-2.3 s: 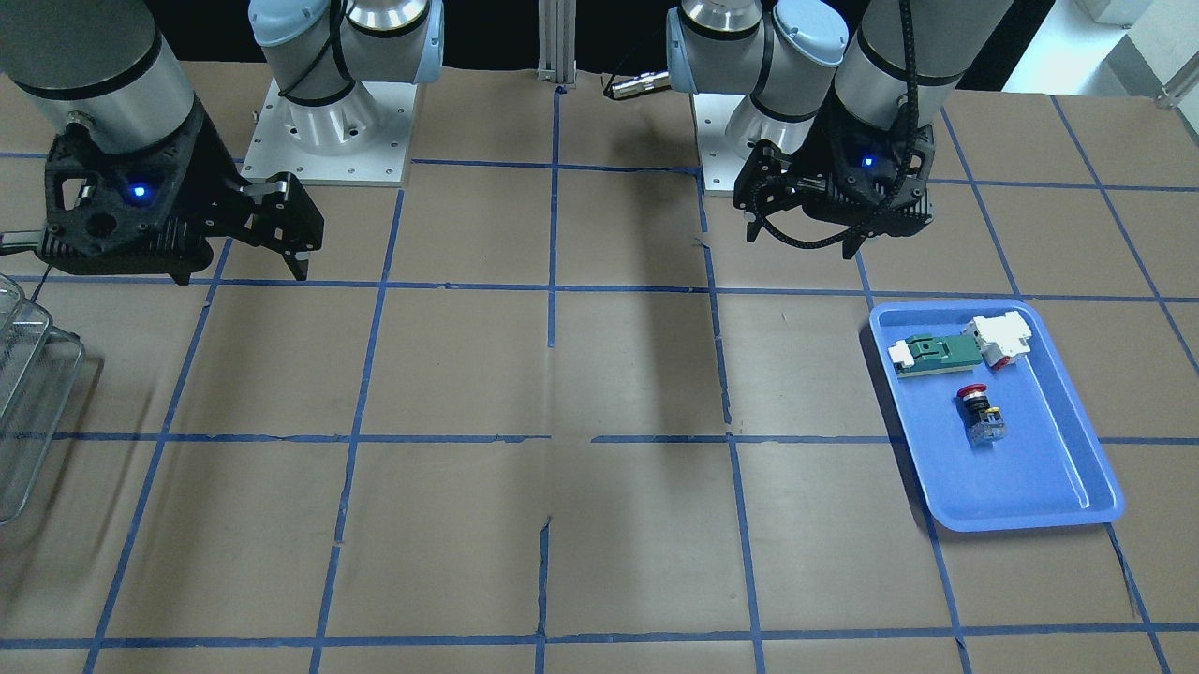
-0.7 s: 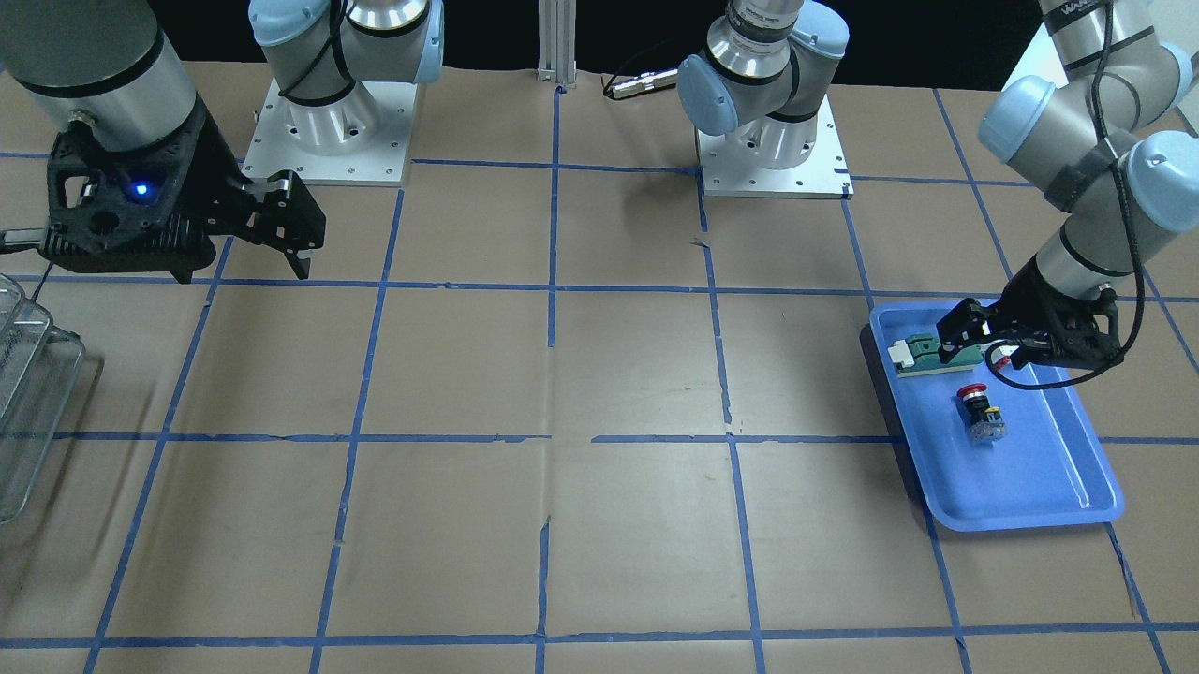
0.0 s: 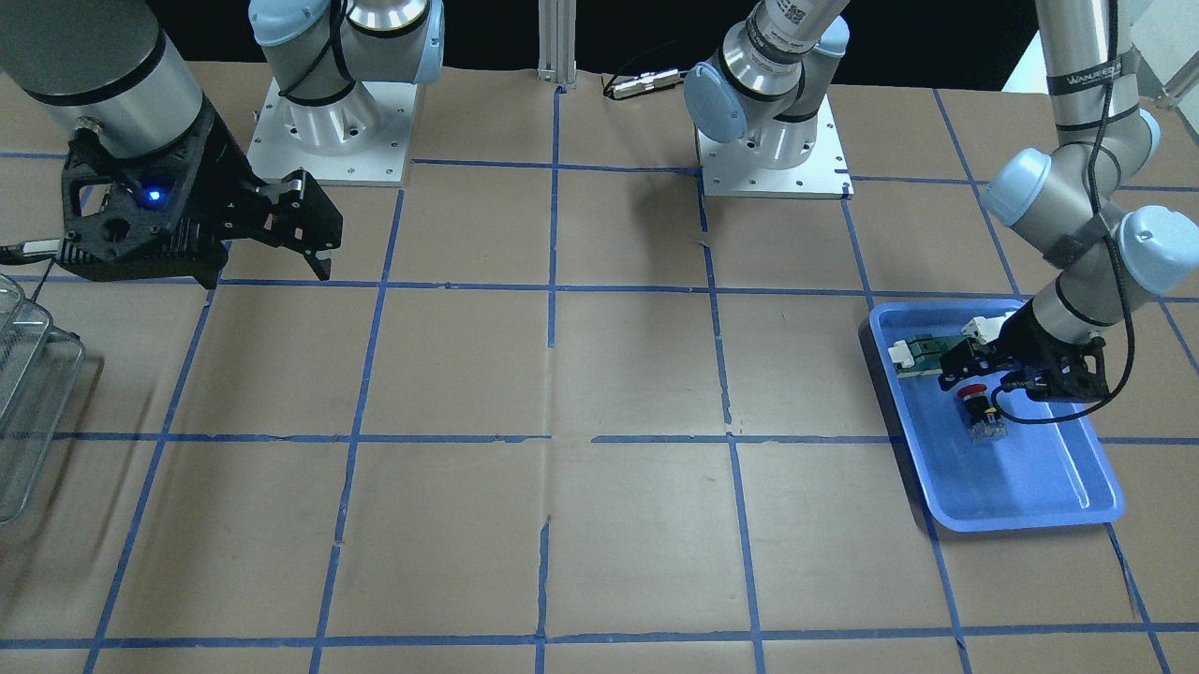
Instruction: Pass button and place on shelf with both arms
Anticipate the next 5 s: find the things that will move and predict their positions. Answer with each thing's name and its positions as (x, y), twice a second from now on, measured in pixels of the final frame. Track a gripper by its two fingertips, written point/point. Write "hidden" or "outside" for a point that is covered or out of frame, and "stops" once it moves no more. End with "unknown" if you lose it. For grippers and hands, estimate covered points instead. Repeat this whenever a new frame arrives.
red-capped push button: (980, 412) (987, 415) (994, 418) (987, 423) (894, 437) (764, 427) (603, 381) (489, 325) (376, 270) (307, 231) (299, 214)
robot's left gripper: (999, 387)/(942, 386) (988, 392)/(937, 391) (974, 397)/(949, 397) (993, 407)/(966, 403) (940, 438)/(909, 421) (786, 437)/(761, 408) (617, 402)/(605, 367) (480, 356)/(481, 322) (375, 304)/(384, 271) (335, 280)/(347, 247) (326, 268)/(339, 236)
robot's right gripper: (322, 271)/(218, 279) (327, 277)/(222, 288) (325, 290)/(220, 297) (325, 293)/(220, 299) (285, 296)/(178, 321) (212, 282)/(109, 341) (230, 245)/(152, 328) (260, 220)/(220, 311) (273, 219)/(257, 303) (284, 171)/(274, 253) (287, 149)/(279, 231)

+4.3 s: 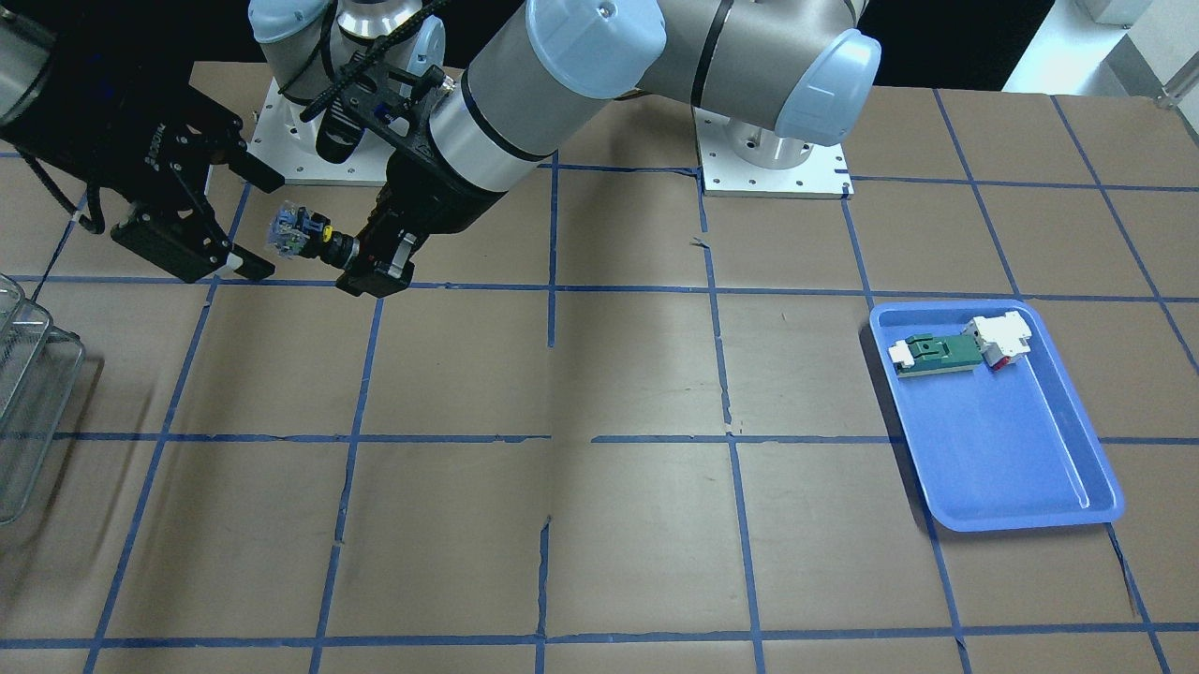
red-capped push button: (311, 238) (303, 221) (295, 205) (293, 197) (267, 204) (172, 244) (78, 284) hidden hidden hidden hidden
robot's left gripper: (347, 287)/(358, 254) (328, 272)/(341, 240) (326, 263)/(339, 231) (327, 255)/(340, 224) (324, 247)/(340, 210) (324, 248)/(354, 179) (378, 266)/(393, 195) (512, 323)/(483, 251) (690, 340)/(614, 288) (827, 311)/(734, 278) (845, 285)/(754, 259)
robot's right gripper: (280, 192)/(270, 274) (286, 157)/(278, 240) (289, 147)/(280, 224) (291, 176)/(286, 218) (290, 181)/(286, 214) (287, 181)/(283, 210) (134, 244)/(119, 274) outside outside outside outside

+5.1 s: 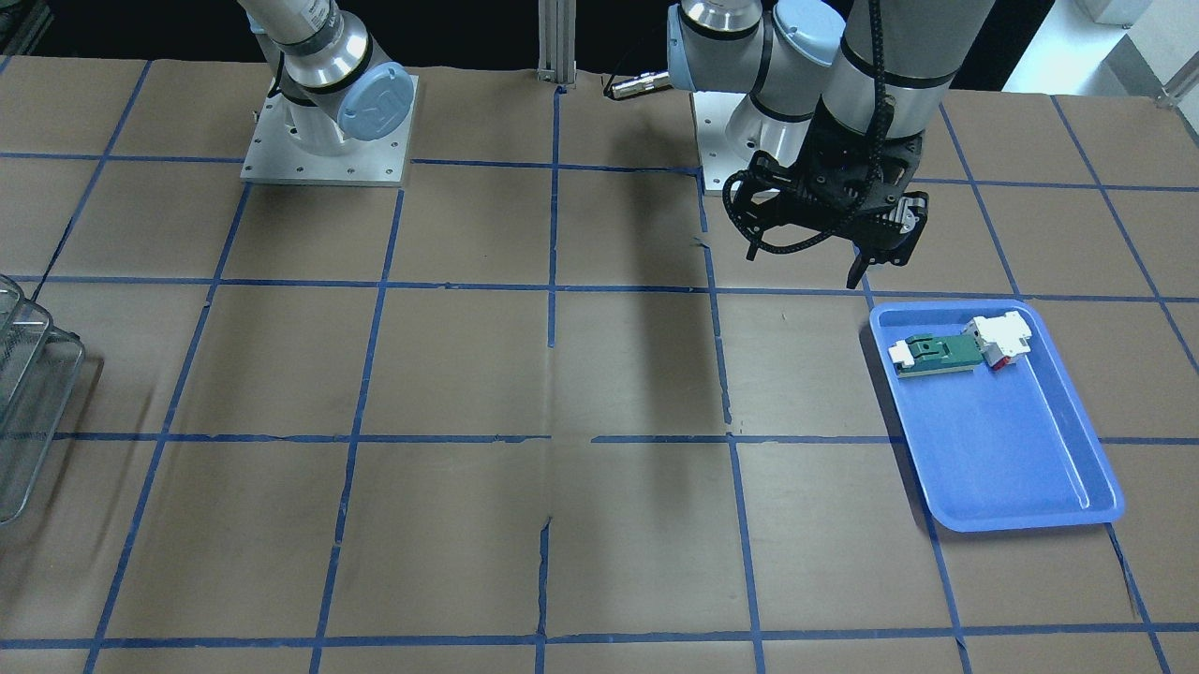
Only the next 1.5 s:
robot's right gripper: outside outside (279, 200)/(190, 243) (353, 215)/(255, 224)

